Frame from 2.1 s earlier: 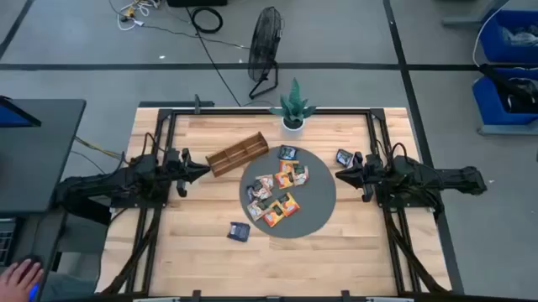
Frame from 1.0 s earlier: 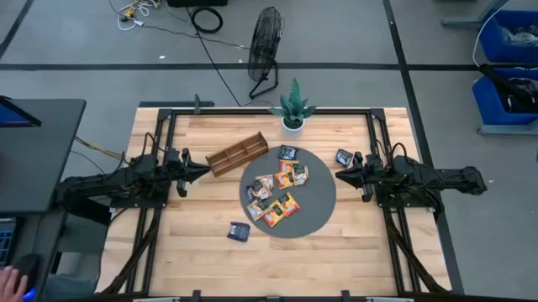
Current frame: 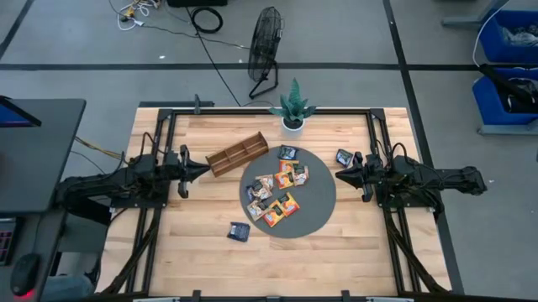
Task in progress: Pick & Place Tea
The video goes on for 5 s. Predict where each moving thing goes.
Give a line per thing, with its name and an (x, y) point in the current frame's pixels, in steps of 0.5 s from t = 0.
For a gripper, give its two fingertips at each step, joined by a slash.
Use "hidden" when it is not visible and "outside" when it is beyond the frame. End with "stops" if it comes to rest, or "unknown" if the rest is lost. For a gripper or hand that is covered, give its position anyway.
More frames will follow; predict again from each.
robot's left gripper: (210, 167)/(210, 169) (210, 166)/(210, 167) (205, 157)/(205, 158) (205, 156)/(204, 156) (200, 155)/(200, 156) (206, 146)/(205, 152) (208, 150)/(206, 157) (208, 147)/(206, 153) stops
robot's right gripper: (335, 176)/(335, 175) (335, 176)/(335, 174) (337, 158)/(337, 158) (354, 135)/(354, 135) (344, 134)/(345, 133) (338, 144)/(350, 137) (341, 151)/(354, 149) (339, 152)/(352, 155) (344, 154)/(355, 159) (351, 157)/(354, 158) (344, 149)/(344, 149)

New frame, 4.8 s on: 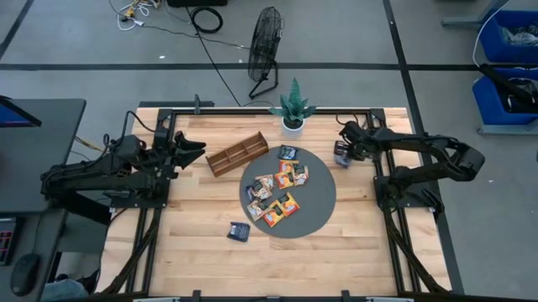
dark blue tea packet: (343, 158) (331, 149) (314, 154) (282, 144) (256, 143) (249, 148) (244, 151) stops
robot's left gripper: (207, 145)/(206, 151) (207, 144)/(206, 150) (207, 144)/(206, 150) (212, 143)/(211, 149) (226, 140)/(223, 150) (231, 143)/(227, 155) (235, 141)/(232, 152) (240, 141)/(238, 152) (240, 145)/(239, 147) (240, 151)/(240, 151) (243, 154)/(243, 154)
robot's right gripper: (349, 156)/(349, 156) (337, 142)/(337, 142) (317, 148)/(317, 148) (284, 129)/(284, 129) (263, 137)/(263, 137) (253, 143)/(253, 143) (251, 139)/(251, 139) (252, 137)/(252, 137) (252, 140)/(252, 140) (256, 144)/(257, 134) (249, 152)/(252, 141)

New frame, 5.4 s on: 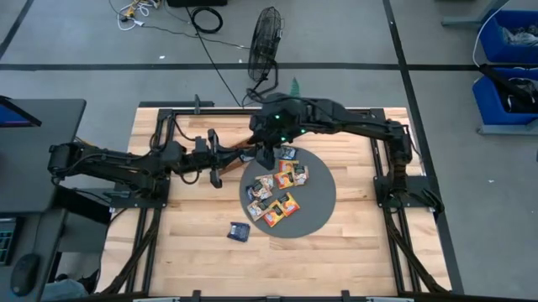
dark blue tea packet: (246, 154) (246, 154) (247, 154) (237, 140) (230, 135) (231, 135) (237, 139) (243, 152) (243, 160) stops
robot's left gripper: (243, 151)/(243, 151) (243, 152)/(243, 152) (243, 152)/(243, 152) (231, 139)/(231, 140) (224, 133)/(224, 133) (225, 133)/(225, 133) (228, 135)/(230, 146) (228, 145)/(229, 158) (238, 152)/(239, 164) (239, 160)/(239, 161) (236, 157)/(236, 157)
robot's right gripper: (245, 154)/(247, 143) (246, 151)/(248, 143) (247, 147)/(248, 145) (251, 144)/(253, 131) (234, 140)/(236, 128) (235, 137)/(235, 136) (241, 139)/(241, 139) (247, 154)/(247, 154) (245, 160)/(245, 160) (248, 161)/(248, 161) (257, 168)/(257, 159)

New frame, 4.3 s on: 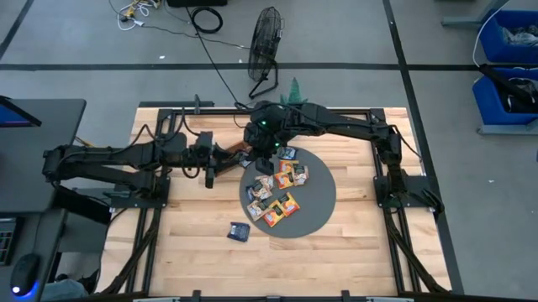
dark blue tea packet: (244, 159) (242, 157) (239, 155) (237, 153) stops
robot's left gripper: (239, 157)/(239, 161) (238, 160)/(238, 160) (237, 149)/(237, 149) (234, 151)/(234, 151) (232, 147)/(232, 147) (231, 146)/(232, 148) (229, 142)/(234, 150) (226, 137)/(233, 146) (209, 123)/(216, 131) (199, 155)/(203, 162) (213, 179)/(212, 190)
robot's right gripper: (247, 160)/(247, 160) (251, 164)/(251, 160) (257, 167)/(257, 155) (254, 166)/(255, 154) (254, 166)/(255, 155) (253, 166)/(255, 155) (253, 167)/(254, 155) (255, 168)/(256, 156) (266, 174)/(267, 163) (262, 188)/(263, 177) (270, 190)/(272, 180)

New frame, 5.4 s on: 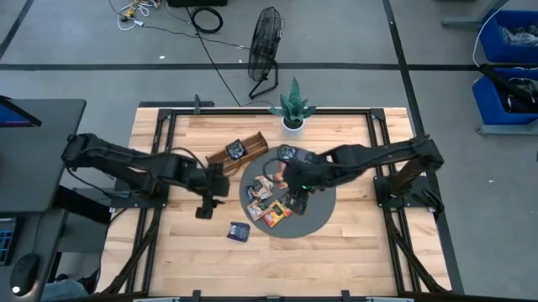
dark blue tea packet: (239, 232) (239, 232) (239, 232) (239, 232) (244, 230) (257, 225) (270, 221) (276, 217) (277, 213) (279, 210) (284, 178)
robot's left gripper: (227, 193)/(224, 203) (233, 216)/(232, 226) (235, 222)/(232, 236) (236, 223)/(233, 236) (234, 230)/(234, 231) (246, 222)/(246, 223) (269, 220)/(268, 222) (272, 220)/(271, 222) (274, 218)/(273, 220) (264, 210)/(262, 216) (240, 174)/(240, 179)
robot's right gripper: (288, 192)/(293, 181) (309, 194)/(313, 181) (307, 210)/(310, 198) (303, 212)/(306, 200) (303, 210)/(306, 198) (299, 211)/(300, 198) (288, 216)/(285, 204) (286, 220)/(283, 207) (284, 216)/(284, 215) (288, 210)/(288, 210) (290, 175)/(290, 175)

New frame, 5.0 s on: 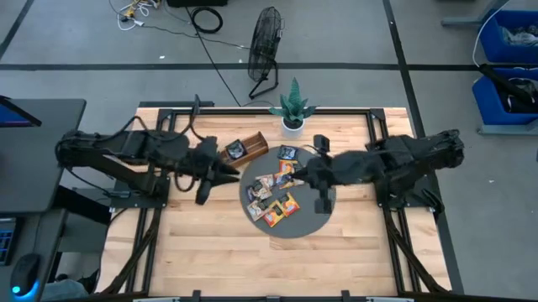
dark blue tea packet: (284, 178) (267, 171) hidden hidden (250, 149) (250, 156) (248, 168) (248, 167) (248, 166) (244, 161) (242, 155)
robot's left gripper: (240, 174)/(240, 179) (248, 175)/(248, 184) (228, 179)/(229, 185) (213, 175)/(213, 179) (204, 168)/(204, 172) (232, 154)/(235, 169) (245, 151)/(250, 168) (250, 156)/(253, 166) (250, 163)/(250, 163) (245, 156)/(245, 156) (245, 150)/(245, 150)
robot's right gripper: (290, 175)/(290, 175) (274, 169)/(274, 169) (265, 152)/(265, 152) (243, 150)/(243, 150) (249, 146)/(249, 146) (251, 153)/(251, 153) (253, 165)/(253, 165) (253, 164)/(253, 164) (253, 164)/(253, 164) (277, 161)/(278, 148) (296, 148)/(301, 134)

